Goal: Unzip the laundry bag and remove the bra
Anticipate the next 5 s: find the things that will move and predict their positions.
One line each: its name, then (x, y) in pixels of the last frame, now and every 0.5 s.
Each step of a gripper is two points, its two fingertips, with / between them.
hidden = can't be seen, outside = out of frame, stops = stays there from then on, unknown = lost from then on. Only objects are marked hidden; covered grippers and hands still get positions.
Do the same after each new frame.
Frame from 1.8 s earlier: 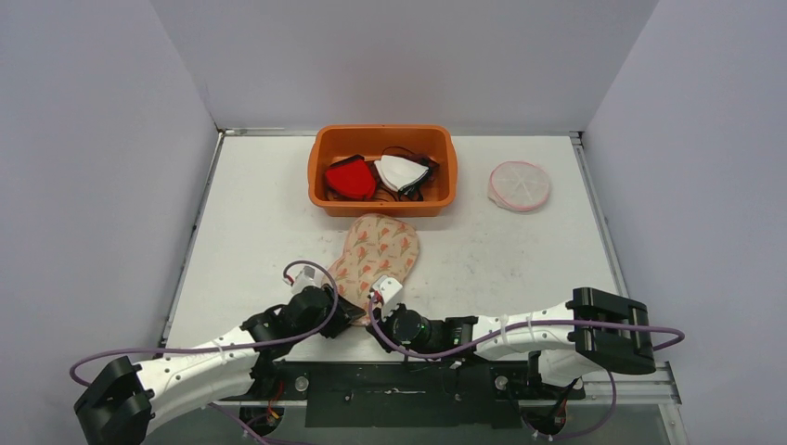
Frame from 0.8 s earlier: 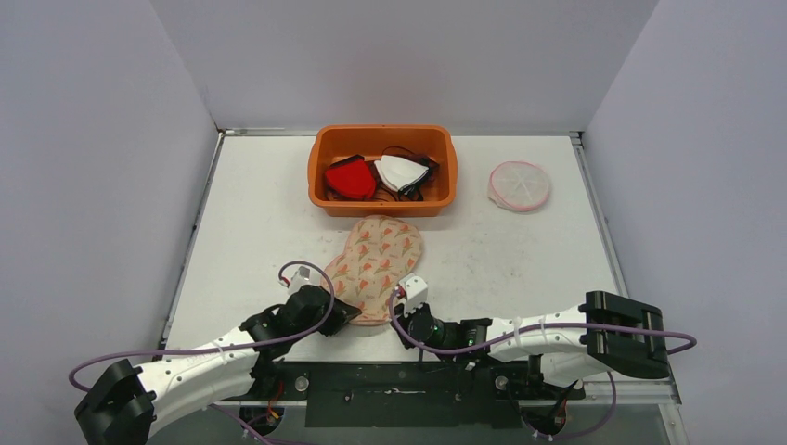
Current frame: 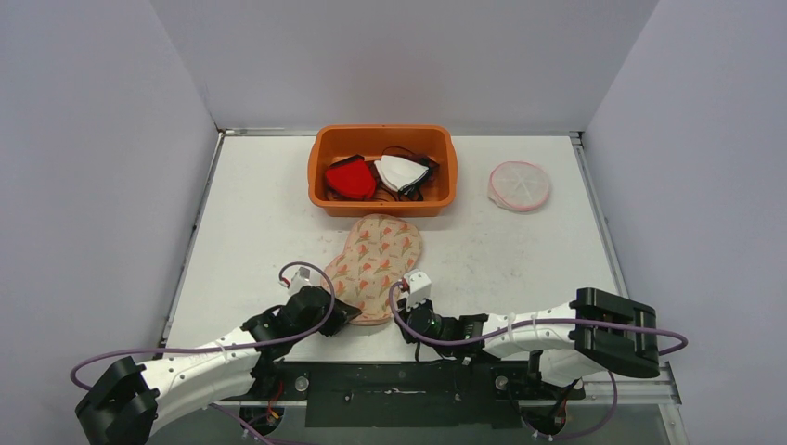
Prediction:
peach patterned laundry bag: (374, 269) (382, 269) (396, 268) (396, 268) (398, 268) (409, 270) stops
robot's left gripper: (357, 312)/(358, 310) (363, 312)/(364, 310) (372, 315)/(396, 298) (337, 303)/(367, 295) (339, 288)/(367, 285) (388, 310)/(413, 320) (363, 291)/(392, 298) (312, 304)/(340, 291) (309, 309)/(336, 293) (311, 311)/(337, 295) (329, 299)/(359, 288)
robot's right gripper: (396, 317)/(400, 316) (396, 314)/(423, 302) (420, 302)/(450, 296) (420, 302)/(450, 296) (416, 310)/(445, 301) (420, 301)/(450, 292) (415, 295)/(447, 280) (384, 313)/(409, 290) (387, 314)/(400, 299) (394, 307)/(397, 304) (440, 284)/(444, 283)

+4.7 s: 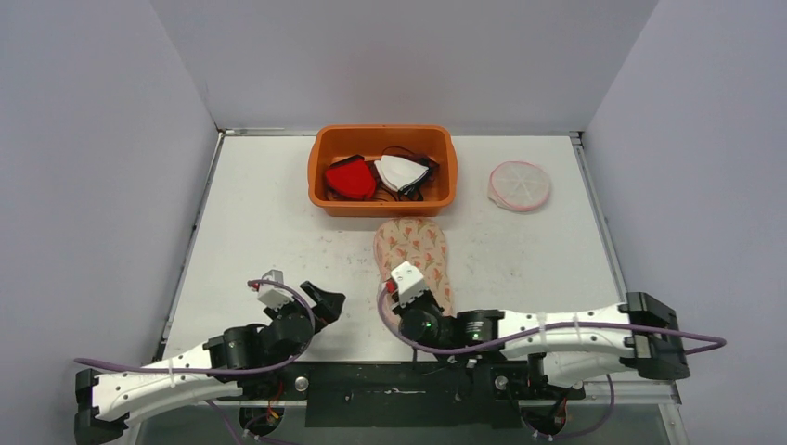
beige bra: hidden hidden (412, 275) (412, 275) (412, 275) (412, 275) (410, 276) (397, 278) (384, 281) (379, 286) (376, 288)
robot's left gripper: (315, 309)/(342, 295) (335, 294)/(366, 284) (362, 279)/(391, 273) (364, 278)/(391, 273) (367, 278)/(390, 273) (374, 278)/(390, 274) (377, 280)/(386, 278) (367, 283)/(368, 283) (351, 292)/(352, 291) (347, 298)/(349, 297) (333, 289)/(345, 284)
robot's right gripper: (403, 297)/(406, 294) (456, 285)/(460, 285) (482, 287)/(488, 289) (458, 278)/(486, 279) (393, 295)/(426, 281) (390, 309)/(417, 291) (408, 302)/(412, 299) (452, 280)/(456, 280) (469, 291)/(484, 296) (423, 273)/(459, 268) (400, 284)/(427, 275)

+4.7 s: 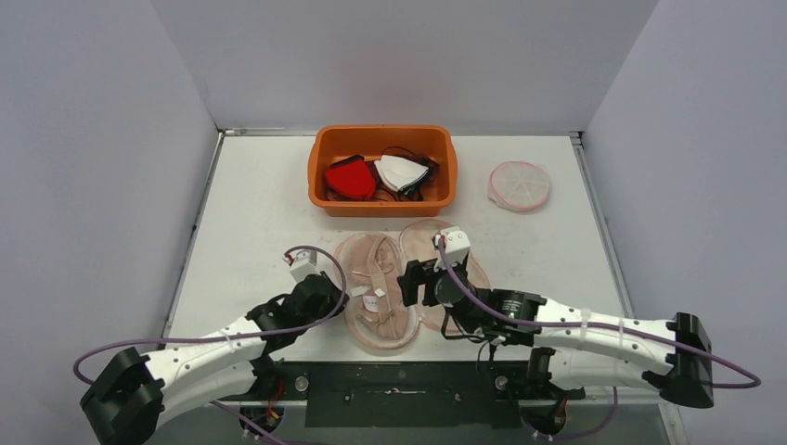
beige bra: (376, 288) (376, 288) (377, 287) (378, 286) (378, 284) (380, 282) (382, 280) (395, 278) (396, 233) (397, 185) (395, 153)
robot's left gripper: (344, 296)/(346, 295) (348, 279)/(351, 278) (369, 280)/(370, 279) (359, 289)/(361, 289) (362, 286)/(363, 285) (364, 285)/(365, 284) (364, 285)/(366, 284) (360, 287)/(362, 287) (358, 289)/(359, 288) (352, 284)/(365, 278) (347, 282)/(362, 274)
robot's right gripper: (400, 278)/(432, 268) (400, 276)/(425, 269) (393, 281)/(413, 277) (390, 287)/(410, 285) (385, 279)/(404, 279) (388, 280)/(397, 280) (390, 273)/(393, 273) (397, 264)/(400, 264) (399, 229)/(402, 229) (418, 157)/(422, 158) (408, 119)/(411, 120)

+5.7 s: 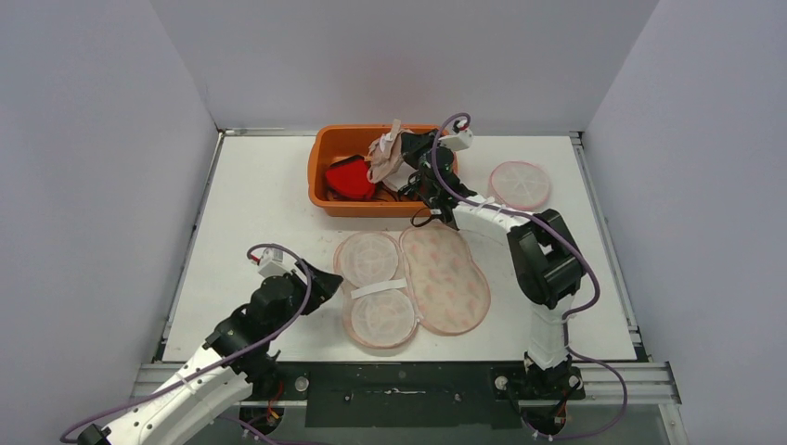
beige bra: (387, 155) (379, 171) (379, 176) (376, 179) (368, 171) (359, 171) (358, 189) (361, 190) (365, 189) stops
robot's left gripper: (324, 287)/(339, 277) (319, 293)/(334, 281) (318, 294)/(333, 282) (319, 297)/(334, 286) (319, 297)/(334, 285) (319, 296)/(334, 285) (319, 296)/(334, 284) (317, 290)/(334, 278) (325, 230)/(344, 219) (330, 203)/(340, 196) (335, 207)/(343, 201)
robot's right gripper: (404, 134)/(406, 136) (388, 153)/(392, 156) (374, 163)/(391, 175) (384, 181)/(388, 183) (381, 160)/(382, 162) (365, 169)/(368, 173) (357, 169)/(379, 183) (375, 177)/(405, 184) (394, 185)/(420, 189) (393, 180)/(415, 184) (394, 188)/(416, 191)

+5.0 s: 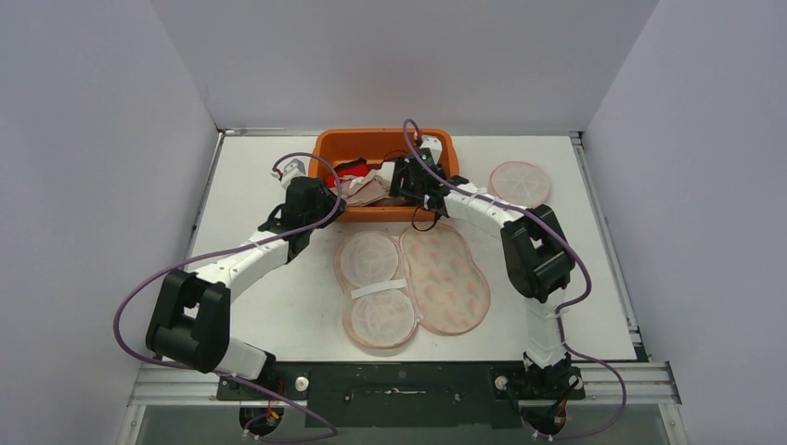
robot's left gripper: (335, 207)/(343, 201) (336, 206)/(342, 201) (339, 202)/(343, 198) (339, 200)/(344, 196) (328, 200)/(344, 187) (326, 272)/(346, 263) (331, 298)/(350, 290) (334, 298)/(353, 289) (336, 297)/(356, 289) stops
robot's right gripper: (394, 188)/(417, 191) (400, 190)/(411, 191) (410, 186)/(414, 186) (428, 166)/(432, 166) (424, 163)/(456, 168) (462, 216)/(494, 225) (480, 270)/(507, 280) (476, 276)/(501, 285) (475, 276)/(494, 284) (484, 286)/(488, 288) (469, 261)/(473, 261)

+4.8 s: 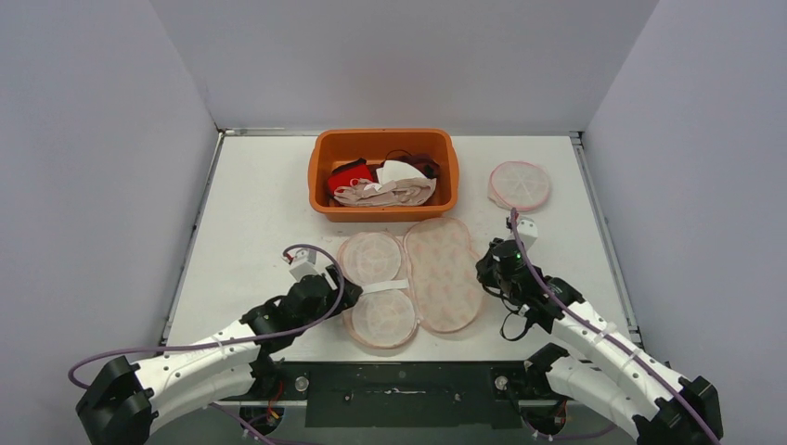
peach patterned laundry bag: (411, 284) (397, 286) (385, 290) (373, 297) (370, 300) (370, 300) (370, 300) (366, 297) (367, 297) (370, 297) (384, 296)
robot's left gripper: (341, 296)/(360, 288) (331, 286)/(350, 278) (318, 289)/(337, 280) (315, 292)/(335, 282) (330, 287)/(357, 276) (349, 289)/(366, 280) (347, 275)/(350, 274) (326, 266)/(333, 264) (316, 295)/(342, 285) (338, 302)/(353, 295) (372, 311)/(391, 308)
robot's right gripper: (478, 265)/(481, 266) (439, 267)/(442, 266) (410, 274)/(413, 272) (378, 298)/(380, 296) (364, 302)/(366, 299) (360, 297)/(363, 294) (357, 309)/(379, 284) (386, 315)/(410, 294) (403, 302)/(430, 293) (407, 304)/(432, 297) (426, 294)/(453, 290)

